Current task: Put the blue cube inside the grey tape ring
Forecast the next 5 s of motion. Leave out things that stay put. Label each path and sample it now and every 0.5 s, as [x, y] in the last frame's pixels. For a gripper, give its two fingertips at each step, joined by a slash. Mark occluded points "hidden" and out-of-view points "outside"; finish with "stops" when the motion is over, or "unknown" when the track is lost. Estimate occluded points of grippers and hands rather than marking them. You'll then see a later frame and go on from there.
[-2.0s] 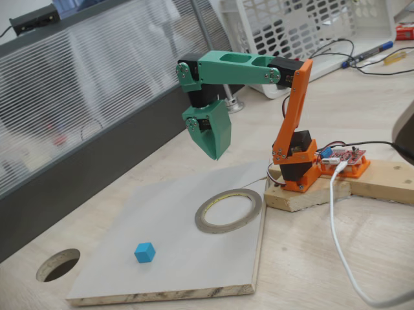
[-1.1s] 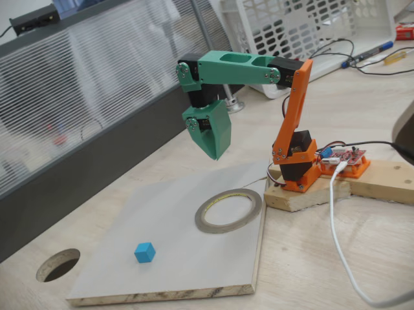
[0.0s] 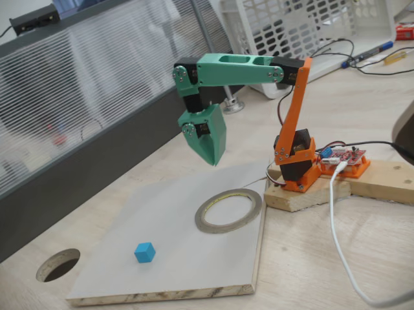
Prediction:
gripper: [218, 173]/[219, 172] [221, 190]/[221, 189] [221, 191]/[221, 190] [174, 221]/[174, 220] [154, 237]/[155, 236] [157, 245]/[157, 242] [155, 238]/[158, 208] [173, 259]/[172, 225] [174, 260]/[174, 225] [163, 276]/[164, 259] [154, 281]/[155, 269]

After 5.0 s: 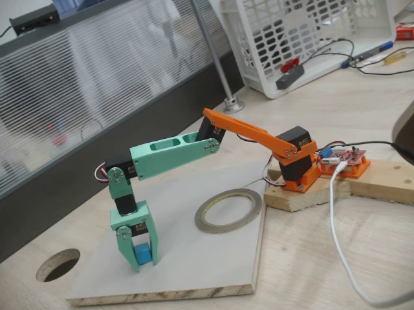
blue cube: [142, 254] [150, 223] [156, 198] [181, 189] [219, 180] [226, 183] [226, 183] [228, 198] stops
gripper: [154, 281]/[155, 269] [164, 254]/[164, 244] [159, 219]/[164, 210] [190, 207]/[196, 198] [237, 202]/[239, 193] [237, 203]/[239, 194] [237, 203]/[239, 194] [237, 197]/[242, 170] [235, 196]/[241, 168] [210, 192]/[213, 183] [200, 174]/[201, 173]

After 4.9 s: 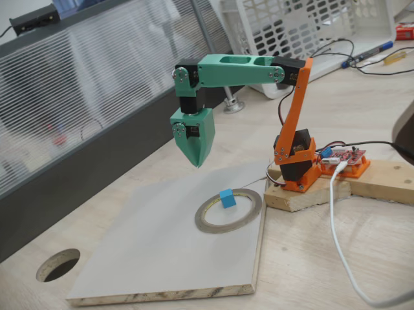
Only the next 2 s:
gripper: [200, 175]/[200, 174] [224, 181]/[224, 181] [234, 176]/[235, 175] stops

